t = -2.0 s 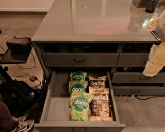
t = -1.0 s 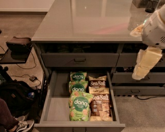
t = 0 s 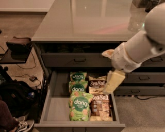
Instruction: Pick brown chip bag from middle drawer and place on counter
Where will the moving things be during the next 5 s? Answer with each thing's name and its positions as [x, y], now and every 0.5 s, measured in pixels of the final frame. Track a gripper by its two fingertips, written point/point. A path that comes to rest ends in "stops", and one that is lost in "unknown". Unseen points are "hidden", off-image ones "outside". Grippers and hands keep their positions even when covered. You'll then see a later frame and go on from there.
robot gripper: [102, 54]/[105, 93] [91, 62]/[93, 97] [83, 67]/[85, 98] [78, 71]/[80, 99] [77, 74]/[79, 100] [79, 76]/[80, 101] [87, 77]/[86, 101] [94, 79]/[92, 102] [97, 81]/[96, 104] [99, 82]/[99, 104] [101, 83]/[101, 104]

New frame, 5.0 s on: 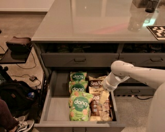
robot gripper: [101, 83]/[101, 104] [101, 87]/[100, 108] [100, 89]/[100, 109] [100, 90]/[100, 111] [99, 92]/[100, 112] [100, 94]/[100, 114] [100, 95]/[99, 114] [99, 97]/[99, 112] [99, 98]/[99, 111] [99, 98]/[99, 105] [98, 95]/[98, 100]

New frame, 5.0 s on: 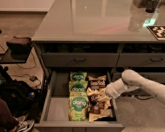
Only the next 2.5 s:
brown Sea Salt chip bag: [100, 104] [96, 103] [93, 99] [90, 94] [89, 88] [87, 84]
robot gripper: [98, 95]/[98, 100] [96, 93]/[95, 98] [93, 89]/[93, 94] [92, 84]/[91, 89] [91, 78]/[90, 84] [90, 75]/[90, 80]

